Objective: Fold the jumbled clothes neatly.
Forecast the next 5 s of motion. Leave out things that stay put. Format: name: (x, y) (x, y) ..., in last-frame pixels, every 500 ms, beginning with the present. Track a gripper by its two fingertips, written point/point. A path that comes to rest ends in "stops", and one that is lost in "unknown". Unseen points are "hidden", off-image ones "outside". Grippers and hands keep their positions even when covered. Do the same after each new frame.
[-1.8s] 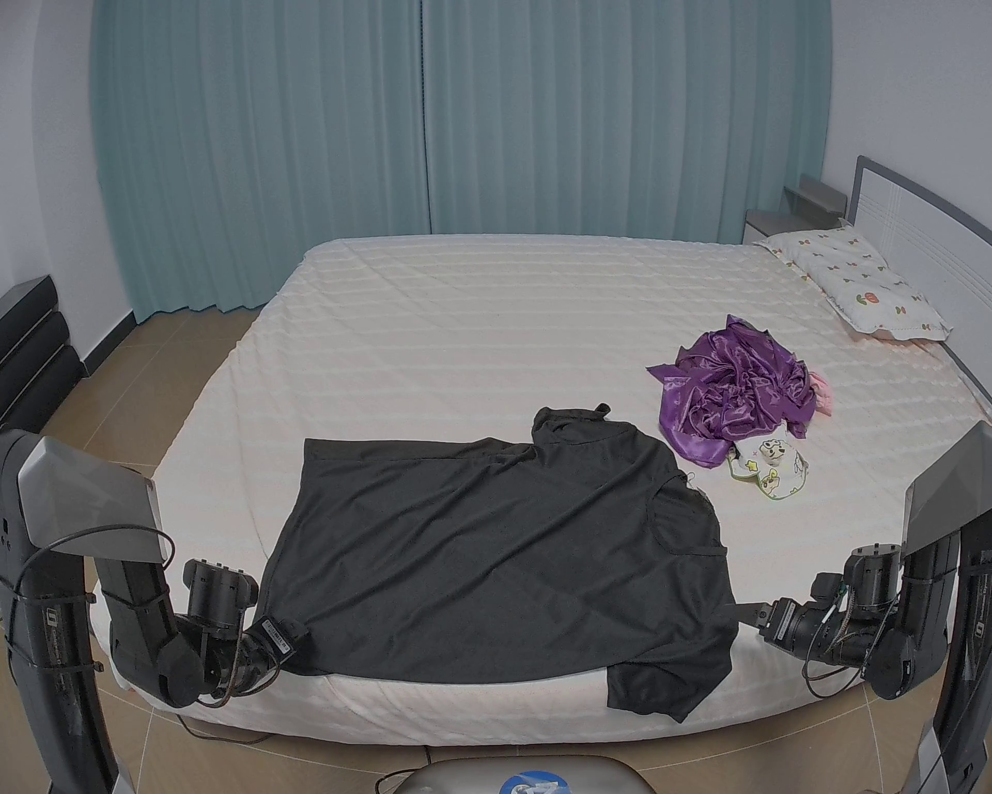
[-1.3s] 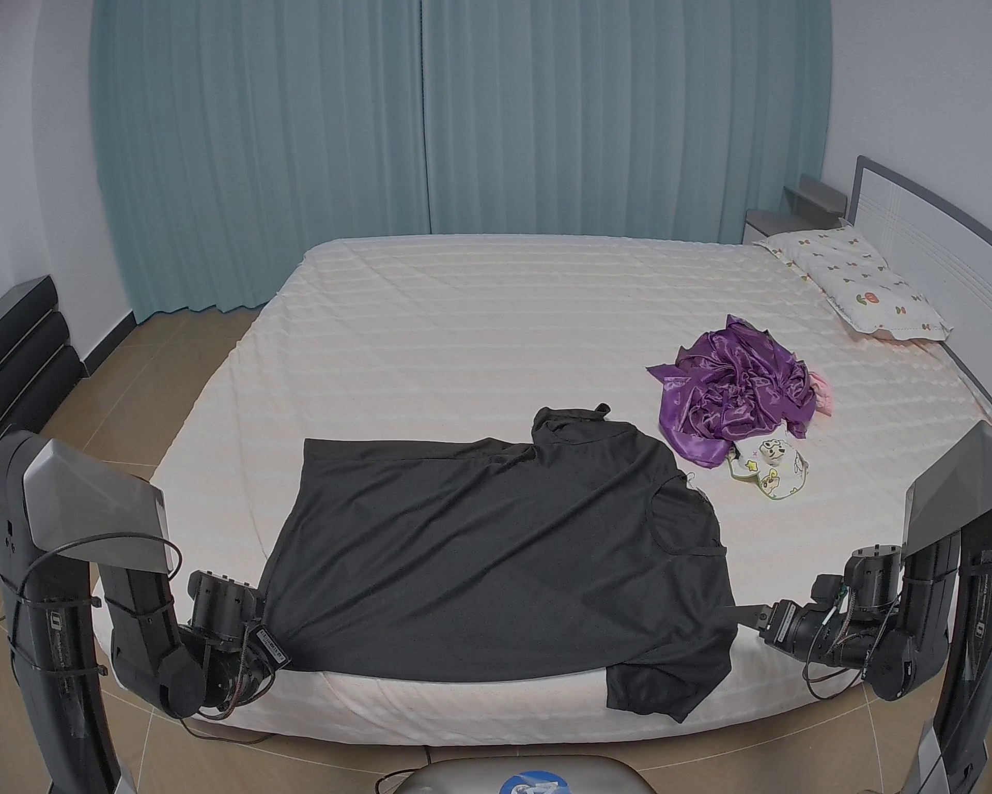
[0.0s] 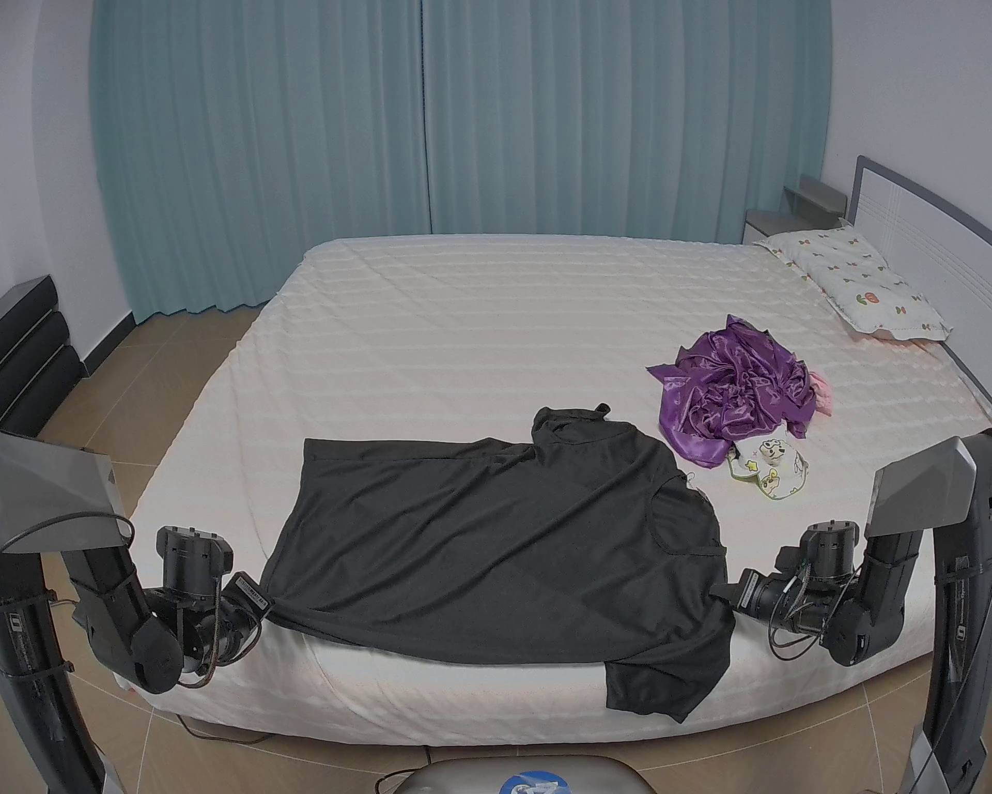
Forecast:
black T-shirt: (511, 552) (510, 546) (508, 543) (508, 543) (508, 543) (509, 543) (510, 543) (512, 546) (512, 559) (511, 578) (515, 599)
robot's left gripper: (256, 607)/(259, 604) (258, 586)/(260, 583) (261, 582)/(263, 579) (261, 585)/(262, 582) (263, 588)/(265, 584) (263, 587)/(265, 584) (262, 588)/(264, 584) (256, 610)/(259, 607) (253, 648)/(256, 646) (254, 689)/(258, 688) (251, 720)/(255, 720)
robot's right gripper: (715, 581)/(718, 583) (707, 525)/(709, 526) (681, 508)/(717, 528) (692, 552)/(730, 561) (671, 587)/(712, 590) (669, 609)/(711, 607) (700, 611)/(702, 611) (734, 626)/(736, 626) (754, 643)/(756, 642) (770, 659)/(772, 658) (784, 677)/(786, 677)

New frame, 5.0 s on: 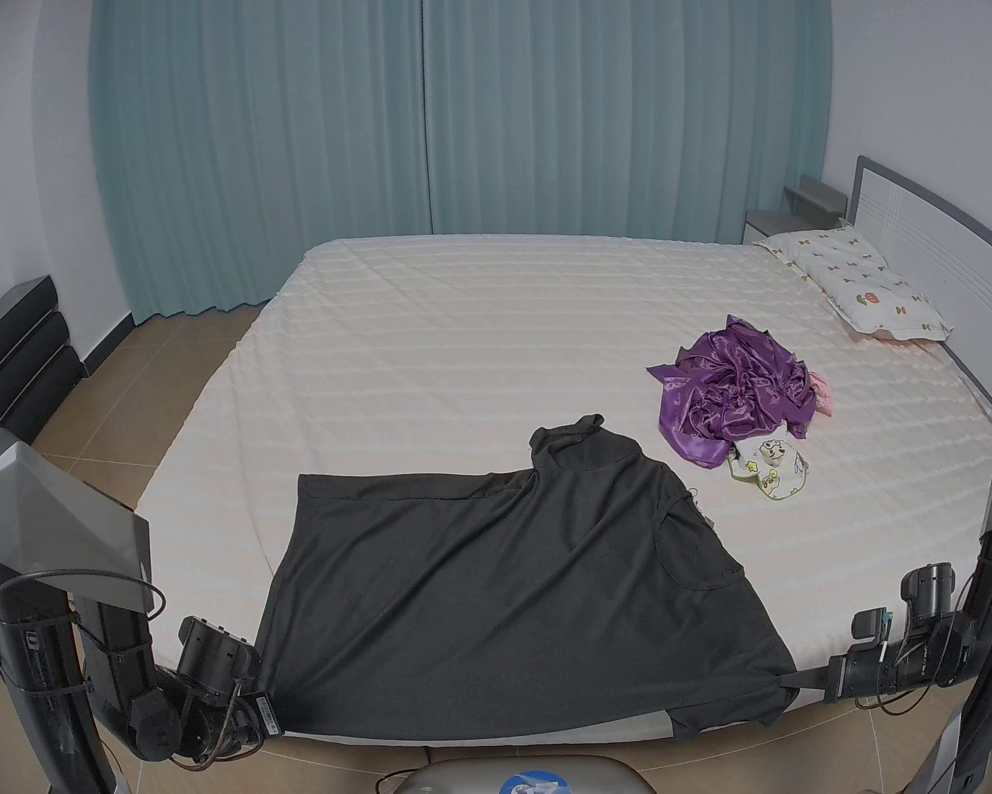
black T-shirt: (515, 599) (516, 595) (522, 571) (521, 565) stops
robot's left gripper: (251, 720)/(255, 720) (248, 694)/(252, 694) (253, 610)/(257, 608) (254, 587)/(258, 585) (242, 604)/(245, 602) (245, 590)/(248, 588) (259, 568)/(262, 566) (279, 565)/(282, 563) (266, 574)/(269, 572) (247, 614)/(250, 611) (251, 587)/(255, 584)
robot's right gripper: (784, 677)/(786, 677) (783, 667)/(785, 667) (779, 622)/(780, 621) (773, 596)/(774, 595) (772, 610)/(773, 609) (766, 603)/(767, 602) (738, 570)/(740, 569) (727, 555)/(729, 554) (743, 557)/(745, 557) (775, 577)/(776, 576) (762, 564)/(764, 564)

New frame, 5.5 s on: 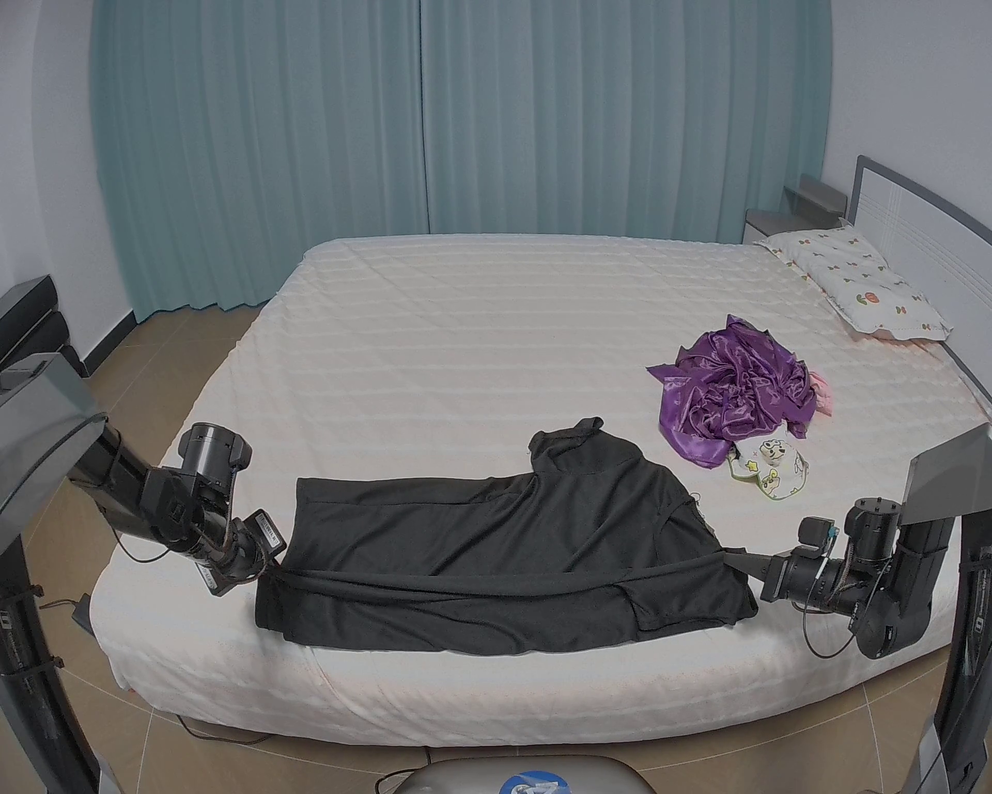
robot's left gripper: (270, 566)/(273, 564) (262, 581)/(310, 538) (276, 579)/(323, 535) (277, 577)/(327, 552) (290, 591)/(341, 572) (309, 590)/(312, 589) (299, 596)/(302, 595) (285, 596)/(288, 595) (270, 581)/(273, 580) (262, 578)/(265, 576) (261, 580)/(264, 578)
robot's right gripper: (728, 552)/(730, 552) (700, 557)/(732, 560) (710, 554)/(740, 571) (699, 567)/(730, 584) (697, 568)/(728, 585) (696, 569)/(727, 586) (697, 570)/(728, 586) (697, 572)/(729, 589) (697, 571)/(728, 588) (705, 545)/(739, 565) (692, 538)/(727, 558)

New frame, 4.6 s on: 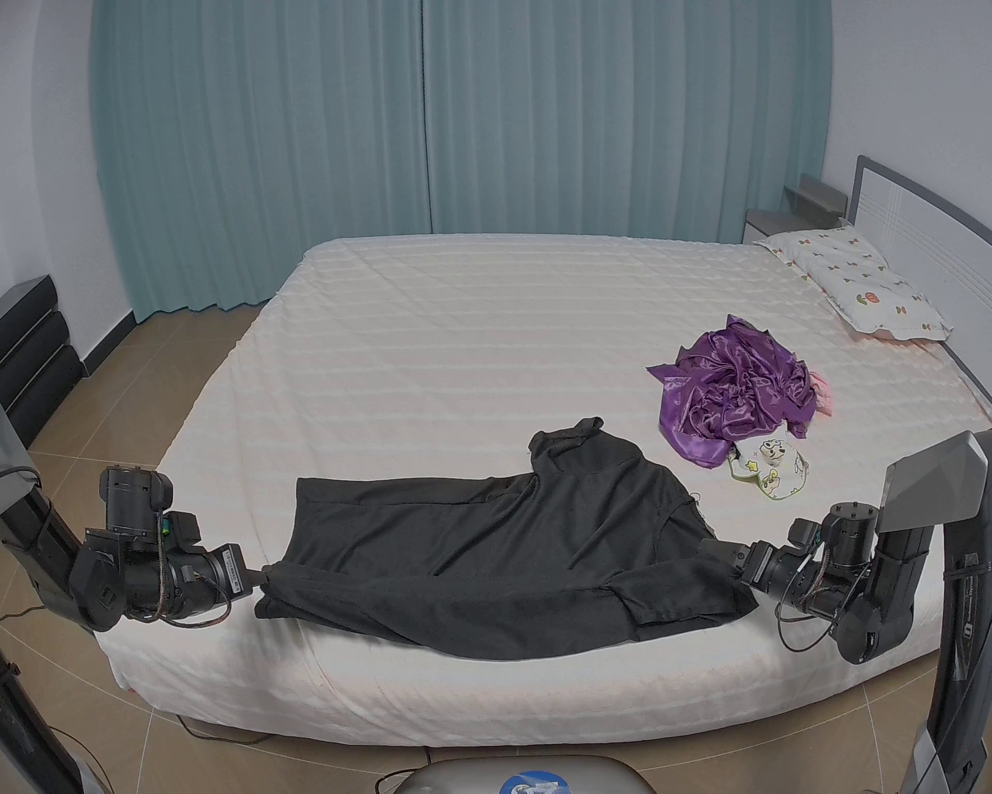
robot's right gripper: (706, 536)/(740, 556) (688, 537)/(724, 557) (685, 535)/(715, 552) (708, 543)/(709, 544) (727, 535)/(728, 536) (690, 531)/(724, 558) (676, 525)/(709, 551) (692, 527)/(721, 555) (688, 538)/(718, 563) (688, 552)/(701, 561) (711, 553)/(713, 554)

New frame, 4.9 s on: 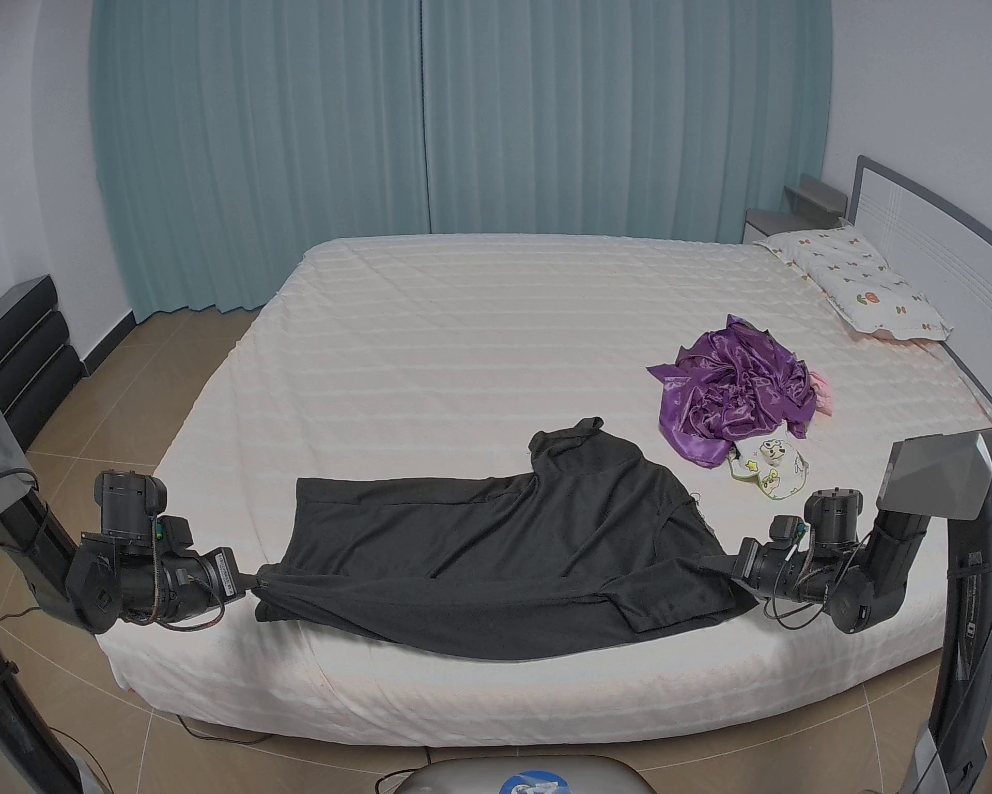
robot's left gripper: (252, 582)/(255, 581) (244, 573)/(247, 572) (235, 599)/(238, 598) (226, 652)/(229, 652) (228, 637)/(232, 637) (251, 586)/(254, 586) (277, 576)/(281, 575) (268, 579)/(301, 571) (245, 584)/(301, 562) (240, 602)/(287, 560) (240, 598)/(283, 552)
robot's right gripper: (706, 556)/(707, 558) (748, 545)/(749, 546) (784, 562)/(785, 564) (791, 572)/(792, 573) (784, 565)/(785, 566) (757, 545)/(758, 546) (733, 553)/(734, 554) (720, 553)/(733, 563) (736, 528)/(754, 561) (739, 529)/(755, 568) (736, 532)/(753, 570)

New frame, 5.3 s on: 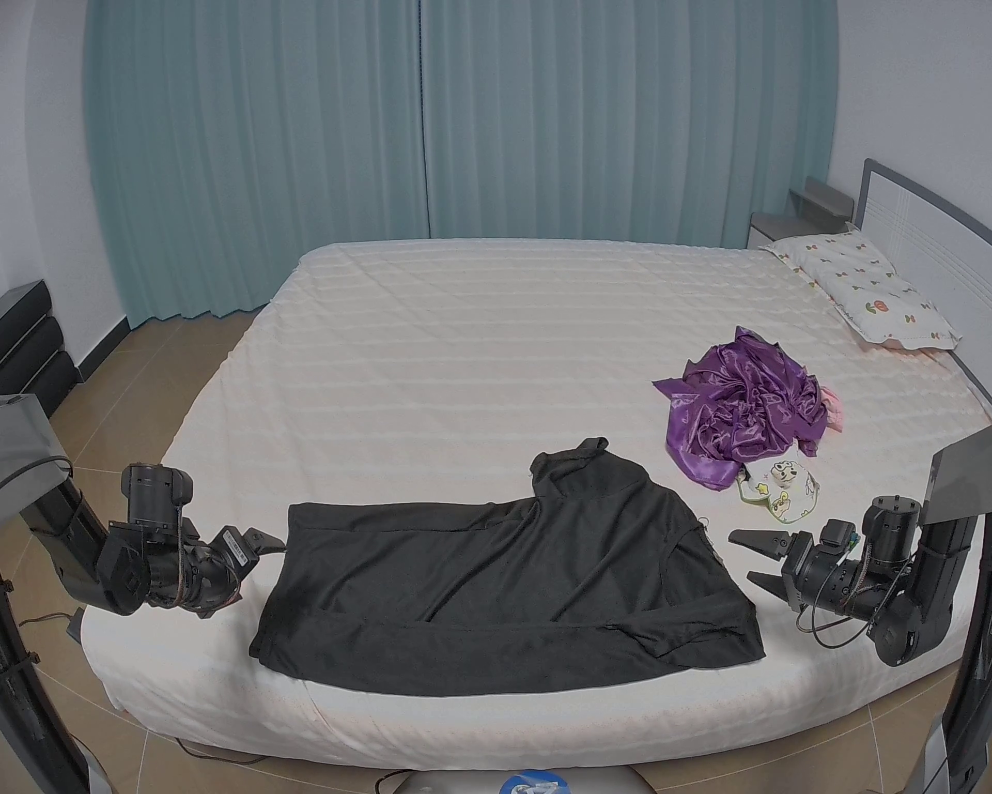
black T-shirt: (513, 591) (513, 594) (513, 594) (513, 594) (512, 593) (508, 591) (508, 591) (508, 591) (504, 576) (494, 564) (488, 560)
robot's left gripper: (241, 589)/(283, 541) (261, 515)/(304, 473) (278, 504)/(325, 475) (303, 505)/(310, 501) (290, 495)/(293, 493) (282, 485)/(285, 483) (278, 491)/(281, 489) (277, 486)/(280, 484) (265, 476)/(268, 474) (236, 469)/(239, 467) (237, 475)/(240, 473)
robot's right gripper: (734, 532)/(751, 570) (725, 528)/(747, 565) (703, 535)/(732, 565) (694, 510)/(723, 540) (667, 460)/(707, 487) (634, 432)/(680, 452) (612, 454)/(658, 468) (633, 462)/(636, 463) (649, 444)/(651, 445) (657, 427)/(660, 429) (660, 431)/(662, 432)

